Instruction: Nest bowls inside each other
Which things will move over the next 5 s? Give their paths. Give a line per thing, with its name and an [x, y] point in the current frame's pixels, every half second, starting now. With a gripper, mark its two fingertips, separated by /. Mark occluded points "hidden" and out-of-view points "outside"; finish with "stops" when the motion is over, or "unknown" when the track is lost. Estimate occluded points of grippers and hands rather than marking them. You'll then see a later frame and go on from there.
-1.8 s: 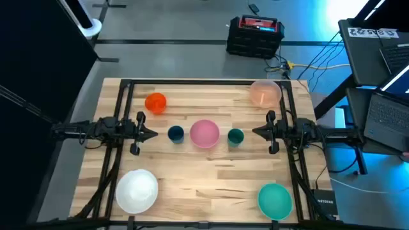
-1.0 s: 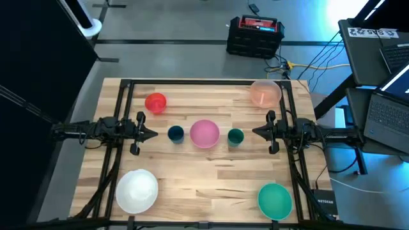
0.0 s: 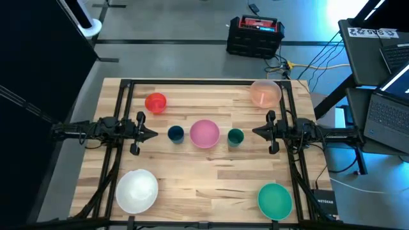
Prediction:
pink bowl: [204, 134] [204, 134] [204, 134] [204, 134] [204, 134] [204, 134] [204, 134] [204, 134] [204, 133] [205, 121] [204, 106]
robot's left gripper: [158, 135]/[158, 135] [158, 135]/[158, 135] [158, 135]/[158, 135] [157, 134]/[157, 134] [158, 118]/[158, 118] [198, 105]/[199, 109] [205, 115]/[207, 119] [203, 115]/[203, 120] [202, 121]/[203, 125] [203, 112]/[203, 112] [198, 94]/[198, 94]

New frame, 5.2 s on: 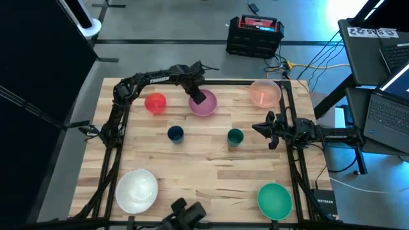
white bowl: [137, 191] [137, 191] [137, 191] [137, 191] [137, 191] [137, 191] [146, 190] [165, 181] [185, 167] [206, 153] [205, 147]
robot's left gripper: [198, 96]/[198, 96] [201, 94]/[202, 97] [205, 80]/[207, 84] [190, 87]/[191, 92] [157, 141]/[157, 147] [149, 169]/[147, 174] [147, 169]/[147, 172] [173, 161]/[173, 161] [198, 150]/[198, 150] [204, 136]/[204, 136] [202, 125]/[202, 126]
robot's right gripper: [252, 126]/[252, 126] [250, 128]/[250, 127] [254, 119]/[255, 115] [245, 101]/[248, 98] [226, 97]/[228, 94] [225, 101]/[227, 97] [225, 101]/[227, 97] [229, 104]/[230, 100] [229, 108]/[230, 104] stops

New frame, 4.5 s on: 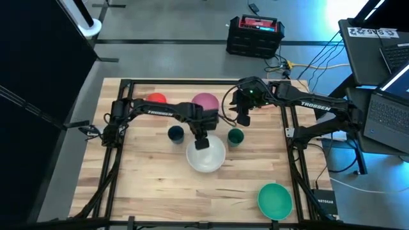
white bowl: [206, 153] [205, 147] [204, 140] stops
translucent peach bowl: [265, 94] [265, 94] [265, 94] [265, 94] [265, 94] [265, 94] [266, 94] [251, 96] [209, 116] [202, 131] [205, 136]
robot's left gripper: [204, 136]/[204, 136] [202, 125]/[202, 126] [202, 121]/[203, 126] [194, 107]/[194, 112] [160, 74]/[162, 80] [149, 75]/[151, 80] stops
robot's right gripper: [229, 109]/[229, 105] [229, 109]/[229, 105] [228, 109]/[229, 105] [250, 96]/[252, 93] [257, 102]/[259, 99] [256, 104]/[258, 101] [256, 105]/[257, 103] [243, 104]/[243, 104] [207, 137]/[207, 137] [204, 150]/[204, 150] [206, 154]/[206, 153]

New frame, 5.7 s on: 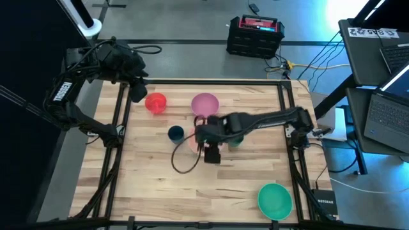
pink bowl: [204, 105] [205, 105] [205, 105] [204, 104] [203, 101] [208, 118] [210, 134] [207, 138] stops
robot's left gripper: [150, 78]/[152, 84] [155, 97]/[157, 103] [162, 108]/[163, 114] [164, 108]/[165, 113] [165, 107]/[166, 113] [164, 107]/[165, 113] [163, 108]/[164, 114] [163, 108]/[164, 114] [163, 109]/[164, 115] stops
robot's right gripper: [202, 144]/[203, 135] [205, 103]/[210, 96] [216, 95]/[222, 90] [213, 104]/[219, 100] [212, 98]/[212, 98] [212, 100]/[212, 100] [210, 121]/[210, 121] [210, 126]/[210, 124] [227, 148]/[227, 140] [270, 189]/[268, 180] [271, 191]/[270, 183]

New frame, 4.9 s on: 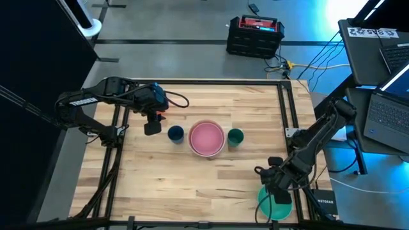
green bowl: [275, 201] [275, 201] [232, 151] [204, 121] [206, 130] [208, 137] stops
small red bowl: [155, 103] [155, 103] [155, 103] [155, 103] [155, 103] [155, 103] [155, 103] [155, 103] [155, 103] [155, 103] [161, 94]
robot's left gripper: [165, 112]/[165, 118] [165, 112]/[165, 118] [165, 112]/[165, 118] [165, 112]/[166, 118] [165, 112]/[166, 118] [166, 111]/[167, 117] [166, 111]/[166, 117] [155, 105]/[157, 109] [160, 102]/[162, 106] [160, 107]/[162, 111] [166, 106]/[166, 106]
robot's right gripper: [272, 192]/[270, 183] [270, 187]/[270, 186] [224, 134]/[224, 134] [207, 110]/[207, 110] [210, 118]/[210, 118] [211, 125]/[211, 124] [210, 121]/[211, 113] [222, 113]/[225, 102] [228, 125]/[230, 113] [229, 128]/[231, 116] [234, 125]/[237, 113]

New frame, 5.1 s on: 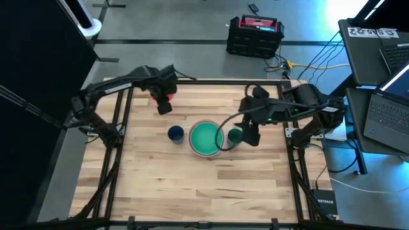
small red bowl: [162, 93] [197, 125] [201, 130] [204, 135] [206, 139] stops
green cup: [235, 137] [235, 137] [235, 137] [235, 137] [235, 137] [235, 137] [233, 131] [223, 123] [180, 120] [177, 127] [177, 130]
robot's left gripper: [172, 106]/[172, 106] [196, 137]/[196, 137] [202, 146]/[202, 146] [201, 142]/[200, 146] [190, 137]/[190, 143] [161, 122]/[162, 128] [159, 120]/[160, 126] [159, 120]/[160, 127] [145, 118]/[145, 124] [138, 114]/[137, 120] [138, 114]/[137, 120]
robot's right gripper: [236, 124]/[240, 112] [245, 127]/[250, 116] [247, 131]/[253, 121] [246, 131]/[252, 120] [238, 137]/[240, 126] [236, 131]/[238, 123] [237, 132]/[238, 128] [224, 114]/[224, 114] [182, 112]/[182, 112] [180, 120]/[180, 120] [180, 124]/[180, 124]

